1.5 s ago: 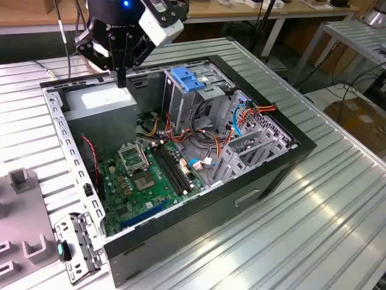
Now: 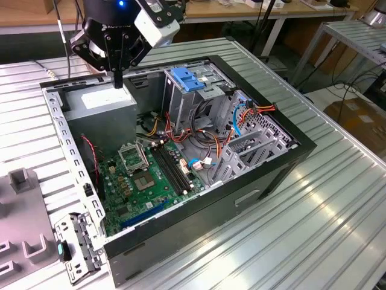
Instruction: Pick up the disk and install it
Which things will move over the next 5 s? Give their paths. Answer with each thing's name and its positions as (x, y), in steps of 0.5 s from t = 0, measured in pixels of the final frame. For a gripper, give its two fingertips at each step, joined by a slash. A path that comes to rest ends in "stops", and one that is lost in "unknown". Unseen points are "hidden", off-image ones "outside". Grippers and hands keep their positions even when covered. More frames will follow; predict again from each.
gripper: (119, 87)/(119, 87) (118, 87)/(118, 87) (117, 87)/(116, 87) (116, 87)/(115, 88) (114, 88)/(114, 88) (112, 88)/(112, 88) (110, 89)/(110, 89) (107, 89)/(107, 89) (103, 90)/(103, 90) (96, 92)/(95, 92) (87, 94)/(87, 94)

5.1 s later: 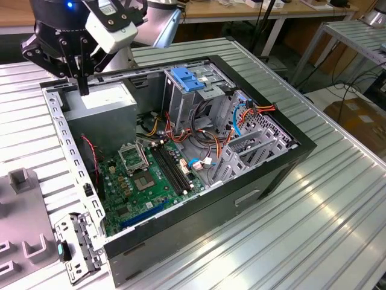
gripper: (86, 94)/(85, 94) (81, 95)/(81, 95) (73, 97)/(72, 97) (67, 98)/(67, 98) (56, 100)/(56, 100) (47, 102)/(46, 102) (35, 103)/(34, 103) (24, 105)/(24, 105) (17, 106)/(17, 106) (4, 108)/(3, 108) outside

